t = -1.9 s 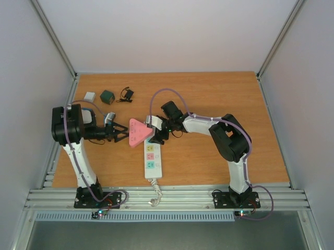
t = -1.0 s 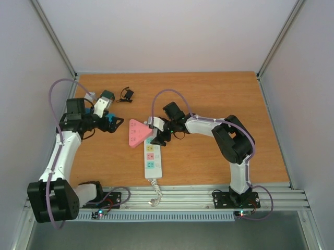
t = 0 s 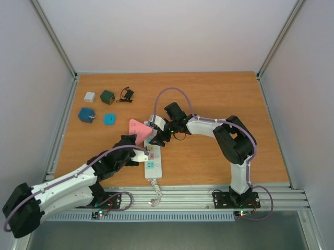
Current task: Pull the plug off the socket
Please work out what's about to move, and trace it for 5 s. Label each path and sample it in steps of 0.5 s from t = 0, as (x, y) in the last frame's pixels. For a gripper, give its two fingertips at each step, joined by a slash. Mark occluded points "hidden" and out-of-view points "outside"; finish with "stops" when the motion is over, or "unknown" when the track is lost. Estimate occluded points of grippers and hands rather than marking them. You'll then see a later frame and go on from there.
pink triangular plug adapter: (138, 132) (138, 132) (138, 132) (138, 131) (138, 131) (137, 130) (133, 125) (130, 117) (134, 115) (123, 112) (113, 109)
white power strip: (153, 150) (153, 150) (153, 150) (152, 150) (152, 150) (150, 150) (146, 149) stops
robot's left gripper: (138, 136)/(140, 155) (137, 137)/(138, 152) (138, 136)/(139, 145) (137, 135)/(138, 140) (137, 136)/(138, 140) (135, 136)/(136, 140) (131, 130)/(133, 133) (128, 124)/(132, 127) (129, 122)/(133, 126) (116, 120)/(121, 123) (107, 118)/(112, 121)
robot's right gripper: (152, 145)/(151, 128) (151, 145)/(150, 128) (151, 145)/(150, 128) (151, 144)/(149, 128) (150, 144)/(149, 127) (149, 144)/(147, 127) (151, 146)/(150, 130) (153, 147)/(152, 132) (152, 137)/(153, 120) (144, 155)/(142, 137) (133, 164)/(128, 146)

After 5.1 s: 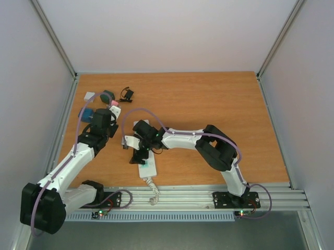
pink triangular plug adapter: (112, 108) (114, 110) (110, 126) (106, 134) (105, 138) (105, 141) stops
white power strip: (145, 149) (157, 146) (168, 146) (171, 146) (171, 146) (171, 146) (174, 145) (191, 137) (207, 127) (225, 120) (238, 122)
robot's left gripper: (107, 118)/(112, 121) (109, 118)/(114, 122) (105, 131)/(108, 135) (102, 136)/(105, 140) (105, 139)/(110, 152) (112, 129)/(122, 146) (111, 124)/(125, 139) (113, 123)/(126, 137) (113, 123)/(127, 137) (114, 123)/(128, 136) (118, 121)/(131, 133)
robot's right gripper: (133, 164)/(128, 146) (145, 160)/(140, 143) (154, 159)/(149, 141) (155, 160)/(150, 143) (155, 160)/(151, 143) (157, 169)/(151, 151) (163, 175)/(155, 158) (176, 161)/(170, 144) (189, 145)/(186, 129) (210, 140)/(207, 124) (226, 144)/(223, 127)

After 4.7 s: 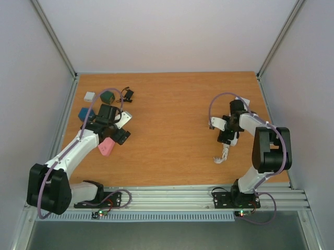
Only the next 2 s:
robot's left gripper: (115, 123)/(129, 136) (121, 114)/(135, 126) (111, 85)/(127, 94) (96, 95)/(111, 96) (95, 112)/(111, 114)
robot's right gripper: (221, 142)/(219, 124) (222, 129)/(221, 111) (211, 100)/(216, 82) (204, 99)/(215, 89) (208, 112)/(220, 105)

